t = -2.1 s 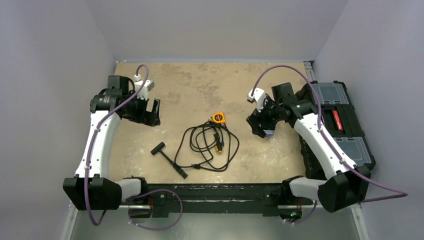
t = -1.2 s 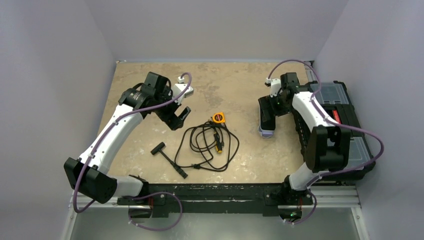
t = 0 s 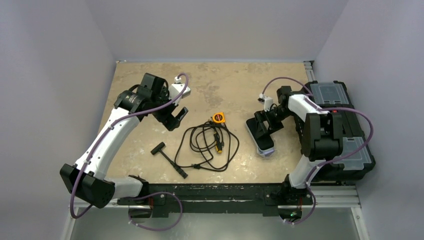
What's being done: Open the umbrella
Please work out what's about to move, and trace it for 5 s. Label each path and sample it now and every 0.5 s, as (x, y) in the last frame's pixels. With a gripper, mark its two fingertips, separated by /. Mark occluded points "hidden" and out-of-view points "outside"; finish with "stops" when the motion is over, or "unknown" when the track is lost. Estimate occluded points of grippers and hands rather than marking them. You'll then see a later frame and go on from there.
black and grey zip case: (260, 137) (257, 139) (225, 143) (174, 132) (204, 131) (215, 129) (212, 127) (212, 128) (213, 129) (214, 130) (219, 133)
coiled black cable: (208, 146) (207, 146) (189, 146) (142, 151) stops
black hammer: (169, 160) (169, 160) (166, 161) (126, 176) stops
yellow and black screwdriver: (217, 139) (217, 139) (204, 139) (158, 140) stops
yellow tape measure: (218, 118) (218, 118) (218, 118) hidden hidden (234, 115) (234, 115) (233, 115) (233, 115) hidden hidden
robot's left gripper: (165, 110)/(179, 125) (164, 111)/(178, 126) (146, 102)/(165, 108) (135, 105)/(154, 107) (158, 118)/(172, 124) (177, 121)/(188, 134) (183, 102)/(193, 108) (199, 131)/(204, 135) (196, 128)/(203, 133) (188, 131)/(194, 135) (192, 132)/(198, 138)
robot's right gripper: (257, 137)/(268, 134) (260, 140)/(263, 139) (228, 142)/(231, 143) (178, 130)/(180, 130) (218, 125)/(221, 125) (219, 129)/(220, 127) (229, 120)/(234, 108) (235, 128)/(243, 125) (225, 127)/(234, 123) (218, 128)/(224, 123) (225, 131)/(227, 128)

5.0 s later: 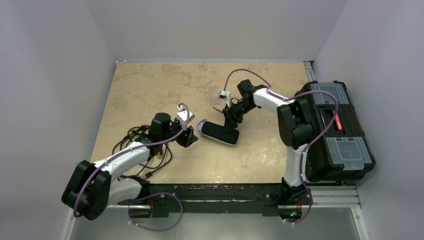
black and grey zip case: (219, 133) (227, 137) (228, 137) (228, 138) (227, 138) (228, 139) (229, 139) (225, 136) (222, 133) (220, 133) (220, 130)
robot's left gripper: (192, 132)/(198, 138) (201, 140)/(204, 145) (211, 136)/(213, 140) (217, 145)/(218, 145) (205, 134)/(208, 137) (209, 134)/(213, 138) (212, 135)/(213, 135) (219, 145)/(220, 145) (209, 127)/(210, 127) (211, 130)/(211, 130) (209, 135)/(209, 135)
robot's right gripper: (225, 131)/(227, 128) (233, 135)/(235, 133) (233, 136)/(235, 135) (233, 138)/(235, 137) (233, 139)/(235, 137) (233, 139)/(235, 137) (233, 139)/(236, 138) (231, 138)/(234, 138) (230, 137)/(239, 136) (221, 129)/(233, 126) (218, 127)/(223, 127)

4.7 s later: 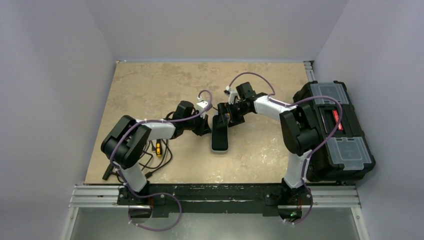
black and grey zip case: (220, 133) (220, 129) (221, 126) (222, 122) (220, 121) (215, 123) (212, 125) (211, 126) (213, 126) (215, 126) (219, 125)
robot's left gripper: (211, 131)/(212, 131) (206, 141)/(207, 141) (208, 145)/(208, 145) (217, 141)/(218, 141) (221, 131)/(222, 131) (210, 126)/(219, 130) (188, 127)/(197, 128) (198, 128)/(201, 127) (212, 125)/(218, 126) (210, 122)/(218, 124) (203, 124)/(211, 127)
robot's right gripper: (216, 128)/(229, 126) (218, 125)/(223, 126) (223, 121)/(228, 123) (222, 117)/(228, 121) (221, 116)/(226, 120) (217, 118)/(223, 121) (209, 120)/(222, 120) (219, 124)/(231, 122) (219, 123)/(231, 121) (225, 123)/(235, 121) (227, 124)/(239, 121)

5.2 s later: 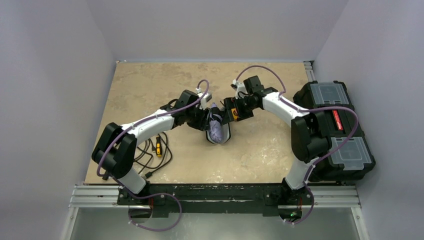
black and grey zip case: (219, 125) (219, 125) (216, 127) (216, 127) (216, 125) (216, 123) (215, 112) (221, 90) (225, 87) stops
lavender folding umbrella: (216, 123) (214, 123) (207, 127) (207, 127) (207, 124) (206, 121) (204, 109) (184, 103) (192, 103) (199, 84) (213, 87)
robot's left gripper: (202, 125)/(210, 128) (199, 124)/(205, 126) (194, 118)/(204, 122) (200, 128)/(211, 131) (201, 125)/(214, 128) (206, 124)/(208, 124) (199, 107)/(202, 108) (180, 107)/(184, 107) (189, 109)/(192, 109) (195, 88)/(198, 90) (211, 92)/(213, 95)
robot's right gripper: (223, 123)/(237, 120) (227, 127)/(233, 126) (229, 129)/(230, 129) (229, 130)/(229, 130) (229, 127)/(229, 127) (230, 127)/(231, 127) (227, 116)/(228, 116) (234, 95)/(236, 96) (238, 85)/(251, 89) (229, 76)/(239, 70) (208, 88)/(213, 81)

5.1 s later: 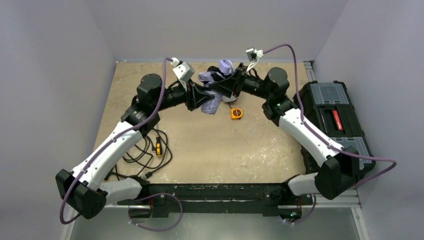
lavender folding umbrella: (216, 88) (219, 106) (221, 133) (219, 139) (219, 139) (221, 141) (221, 137) (218, 127) (215, 117) (216, 125) (217, 130)
robot's left gripper: (211, 92)/(213, 95) (189, 95)/(192, 114) (205, 113)/(200, 130) (211, 125)/(206, 138) (212, 131)/(209, 137) (193, 123)/(191, 131) (190, 111)/(189, 119) (165, 63)/(181, 77) (172, 61)/(185, 71) (190, 65)/(194, 83) (198, 88)/(197, 96)
robot's right gripper: (210, 85)/(212, 82) (214, 108)/(215, 101) (218, 139)/(215, 131) (216, 143)/(212, 135) (216, 144)/(213, 135) (230, 156)/(227, 148) (233, 159)/(229, 151) (226, 147)/(223, 139) (217, 135)/(217, 129) (222, 149)/(219, 142) (224, 151)/(220, 144)

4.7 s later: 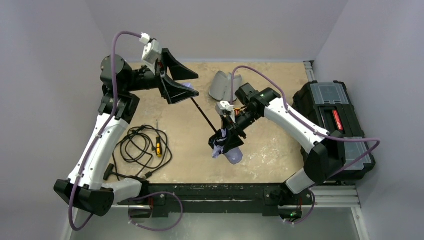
lavender folding umbrella: (217, 130) (217, 130) (207, 118) (203, 109) (205, 108) (209, 117) (210, 108) (206, 101) (204, 99) (203, 97) (201, 95)
robot's left gripper: (198, 75)/(198, 91) (197, 91)/(197, 96) (196, 75)/(197, 79) (194, 62)/(196, 65) (192, 58)/(194, 61) (208, 94)/(210, 97) (192, 65)/(193, 67) (177, 51)/(178, 53) (193, 73)/(195, 76) (201, 86)/(202, 88) (168, 28)/(170, 29)
robot's right gripper: (223, 150)/(219, 143) (225, 152)/(219, 143) (222, 131)/(222, 113) (210, 139)/(210, 119) (204, 133)/(204, 128) (202, 130)/(202, 124) (210, 137)/(210, 130) (211, 130)/(212, 122) (209, 136)/(209, 129) (206, 132)/(206, 126) (212, 138)/(212, 131)

